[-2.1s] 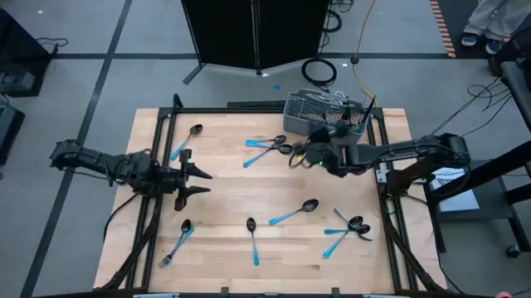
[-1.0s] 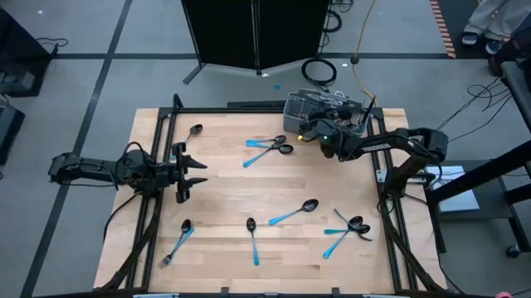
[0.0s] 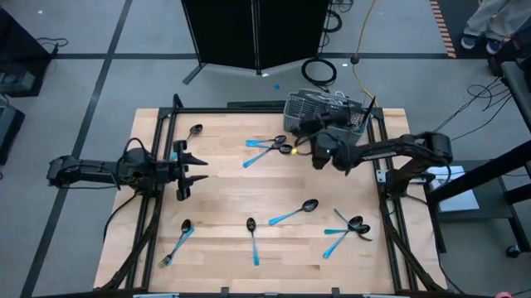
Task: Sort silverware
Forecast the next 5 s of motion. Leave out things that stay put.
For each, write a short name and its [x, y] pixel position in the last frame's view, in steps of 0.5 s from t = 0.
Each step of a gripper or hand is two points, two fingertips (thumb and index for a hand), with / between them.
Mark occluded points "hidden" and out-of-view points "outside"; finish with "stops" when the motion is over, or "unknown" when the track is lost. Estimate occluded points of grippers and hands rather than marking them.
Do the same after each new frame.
blue-handled fork: [351, 226] [351, 226] [351, 226] [351, 226] [351, 226] hidden [322, 204] [321, 197] [318, 193] [315, 190] hidden
large blue-handled spoon: [343, 237] [343, 237] [343, 237] [343, 237] [343, 237] [338, 232] [308, 198] stops
small blue-handled spoon: [348, 230] [348, 230] [348, 230] [348, 230] [348, 230] hidden [329, 224] [326, 215] [320, 217] [324, 217] [324, 217]
robot's left gripper: [208, 165]/[209, 177] [210, 173]/[207, 185] [209, 180]/[205, 191] [212, 181]/[207, 193] [216, 181]/[213, 192] stops
robot's right gripper: [312, 105]/[319, 103] [270, 175]/[275, 169] [331, 218]/[336, 213] [339, 221]/[344, 217] [344, 225]/[347, 221] [333, 213]/[333, 213] [317, 197]/[317, 197] [315, 182]/[315, 182] [312, 188]/[312, 188] [300, 164]/[300, 164] [320, 109]/[320, 109]

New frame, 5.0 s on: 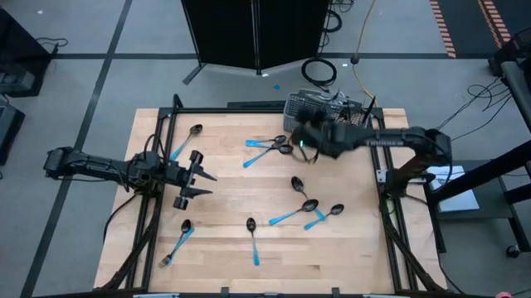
robot's left gripper: [216, 181]/[212, 192] [210, 186]/[206, 197] [208, 178]/[205, 190] [204, 176]/[202, 188] [204, 175]/[201, 188] [204, 175]/[202, 187] [211, 166]/[209, 177] [218, 195]/[215, 204] [188, 241]/[187, 248] [166, 254]/[169, 263] [174, 247]/[177, 255]
robot's right gripper: [320, 109]/[320, 109] [342, 97]/[342, 97] [338, 108]/[338, 108] [340, 111]/[340, 111] [342, 111]/[339, 110] [337, 107]/[333, 105] [299, 139]/[298, 136] [280, 196]/[278, 192] [264, 224]/[263, 219] [259, 234]/[258, 230] [261, 235]/[260, 231]

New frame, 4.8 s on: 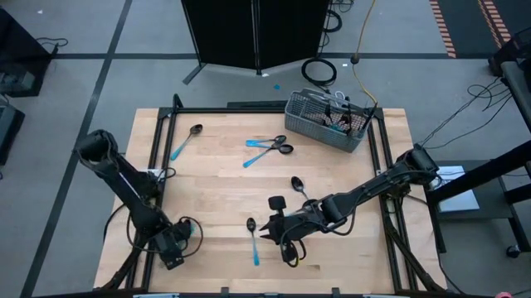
blue-handled fork: [177, 248] hidden [180, 244] [185, 243] [196, 238] [246, 185] hidden hidden hidden hidden hidden
small blue-handled spoon: [178, 242] [180, 242] [182, 241] [190, 238] [195, 237] stops
robot's left gripper: [172, 250]/[175, 258] [174, 245]/[176, 253] [175, 246]/[176, 249] [183, 246]/[183, 246] [191, 239]/[191, 239] [240, 181]/[240, 181] [260, 127]/[260, 127] [288, 119]/[288, 119] [315, 104]/[315, 104] [326, 102]/[325, 102] [326, 103]/[326, 103]
robot's right gripper: [260, 236]/[259, 231] [261, 235]/[260, 231] [261, 235]/[260, 230] [262, 233]/[261, 229] [270, 229]/[270, 225] [294, 213]/[294, 209] [315, 155]/[317, 152] [328, 156]/[331, 153] stops

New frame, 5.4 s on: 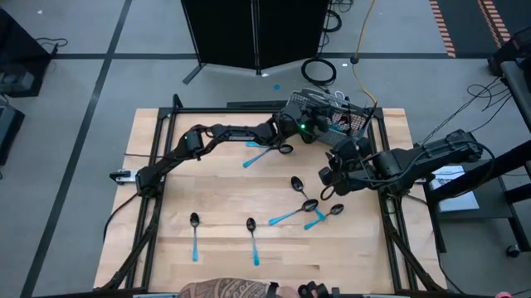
human hand: [300, 295]/[314, 293] [283, 287]/[298, 288] outside outside outside outside outside outside outside outside outside
robot's left gripper: [331, 108]/[328, 107] [321, 84]/[318, 85] [280, 100]/[278, 106] [249, 133]/[247, 139] [229, 177]/[227, 182] [248, 165]/[248, 170] [258, 158]/[259, 162] [260, 154]/[262, 161] [266, 149]/[268, 155] stops
robot's right gripper: [326, 153]/[330, 151] [326, 154]/[329, 151] [321, 154]/[324, 151] [299, 175]/[301, 171] [277, 202]/[279, 198] [274, 206]/[276, 203] [275, 206]/[277, 202] [273, 192]/[275, 189] stops

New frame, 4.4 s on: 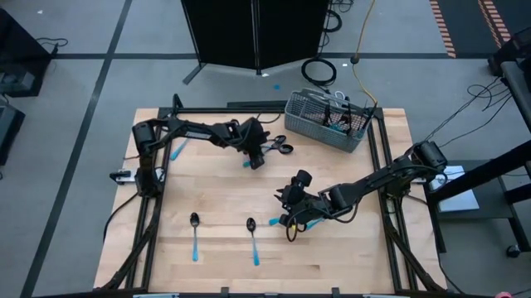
blue-handled fork: [263, 154] [263, 154] [262, 154] [259, 155] [249, 147] hidden hidden hidden hidden hidden hidden
large blue-handled spoon: [270, 147] [270, 147] [271, 148] [275, 152] [276, 155] [273, 157] [270, 159] stops
robot's left gripper: [261, 149]/[264, 155] [263, 151]/[265, 157] [263, 153]/[264, 157] [260, 157]/[260, 157] [250, 148]/[250, 149] [232, 132]/[232, 133] [251, 125]/[251, 125] [290, 116]/[290, 116] [321, 108]/[321, 108] [338, 103]/[338, 103] [336, 101]/[336, 101]
robot's right gripper: [275, 194]/[276, 190] [274, 194]/[276, 190] [274, 194]/[276, 190] [270, 200]/[271, 196] [269, 203]/[270, 199] [269, 203]/[270, 199] [290, 197]/[292, 193] [300, 195]/[303, 191] [298, 200]/[300, 197] [296, 205]/[298, 202] [293, 207]/[295, 203]

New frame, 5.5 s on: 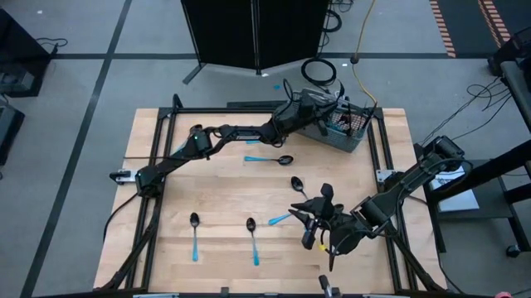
robot's left gripper: [337, 103]/[337, 104] [337, 103]/[338, 104] [337, 102]/[339, 106] [339, 102]/[340, 107] [288, 117]/[288, 123] [239, 123]/[240, 130] [242, 157]/[241, 164] [248, 161]/[247, 167] [249, 166]/[248, 172] stops
robot's right gripper: [290, 209]/[291, 205] [288, 211]/[289, 207] [287, 212]/[289, 208] [292, 205]/[294, 201] [308, 192]/[310, 188] [303, 210]/[304, 206] [298, 207]/[300, 203] [301, 192]/[304, 189] [305, 197]/[307, 195] stops

